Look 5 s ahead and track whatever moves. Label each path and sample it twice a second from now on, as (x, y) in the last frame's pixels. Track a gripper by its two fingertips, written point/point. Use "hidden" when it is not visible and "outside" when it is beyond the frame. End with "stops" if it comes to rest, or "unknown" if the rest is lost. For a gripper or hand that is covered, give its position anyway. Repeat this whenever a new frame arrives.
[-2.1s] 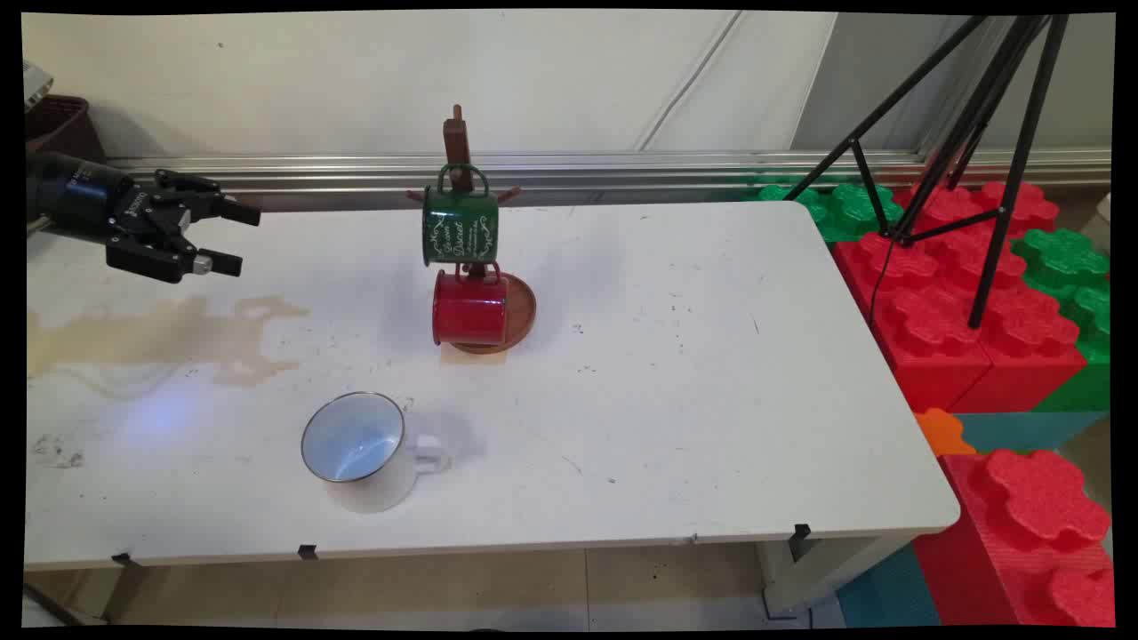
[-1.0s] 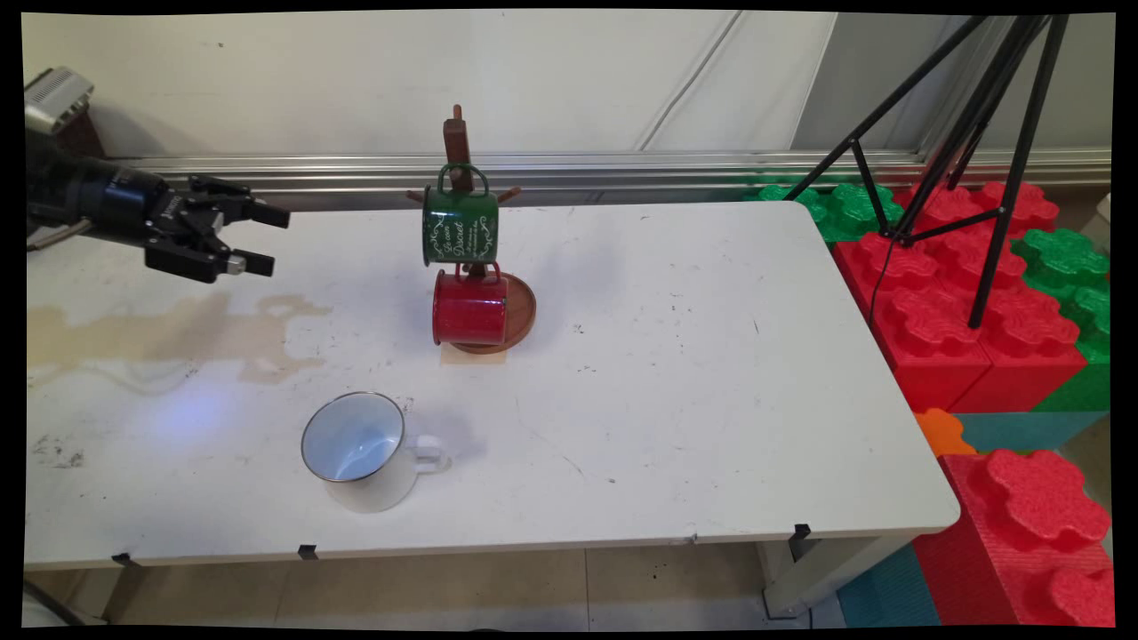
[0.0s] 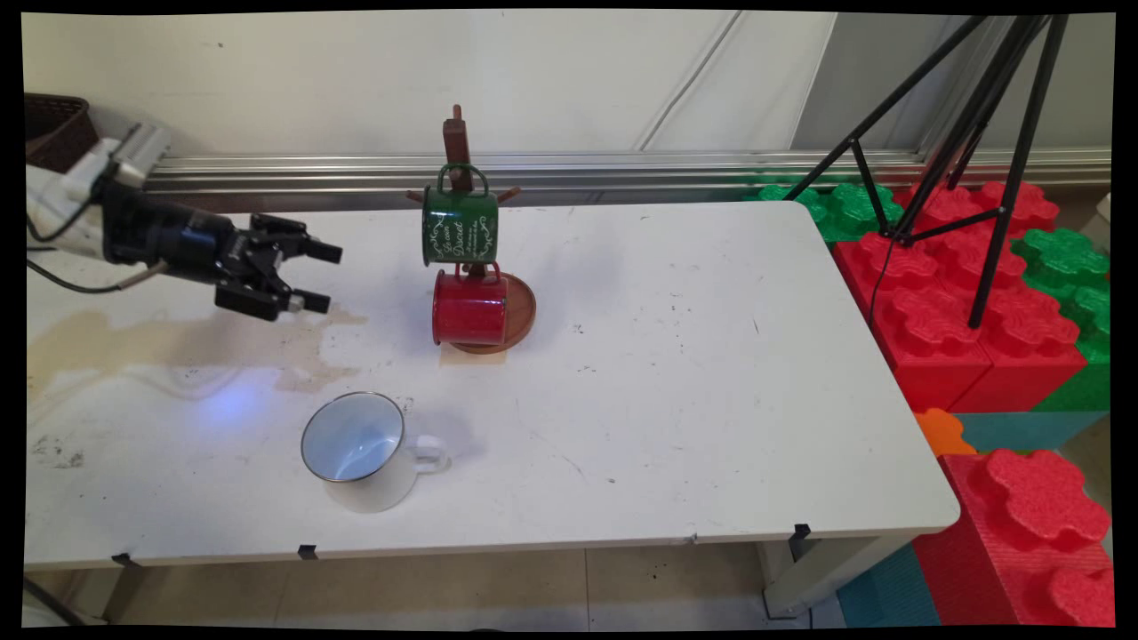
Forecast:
black robot gripper: (340, 256)/(327, 304) (354, 281)/(342, 331) (373, 296)/(361, 344) (398, 302)/(388, 347) (420, 304)/(414, 348) (440, 303)/(434, 346) (459, 303)/(455, 344) (473, 303)/(470, 342) (481, 309)/(480, 336) (485, 320)/(485, 329) (484, 320)/(483, 329)

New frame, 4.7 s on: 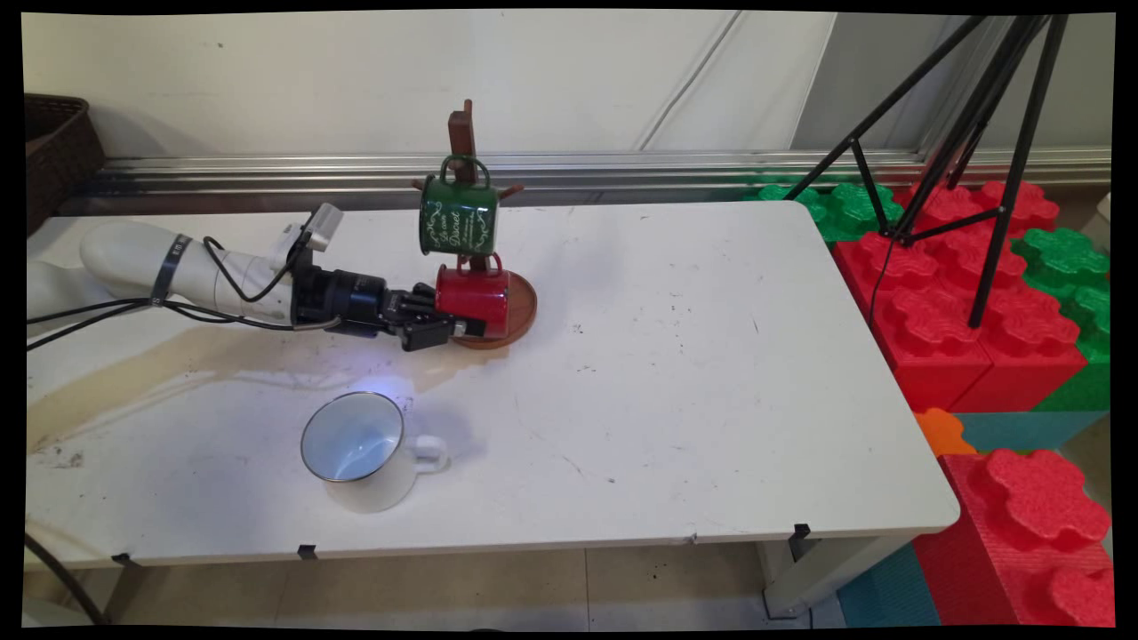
red mug: (473, 297) (468, 297) (462, 301) (448, 309) (421, 313) (390, 314) (360, 315) (324, 315) (292, 323) (269, 328) (256, 330)
black robot gripper: (485, 320)/(485, 329) (482, 320)/(481, 329) (476, 325)/(474, 333) (460, 337)/(459, 346) (431, 342)/(429, 353) (399, 343)/(397, 354) (367, 345)/(365, 355) (328, 346)/(325, 357) (295, 355)/(291, 364) (270, 360)/(266, 369) (254, 362)/(249, 370)

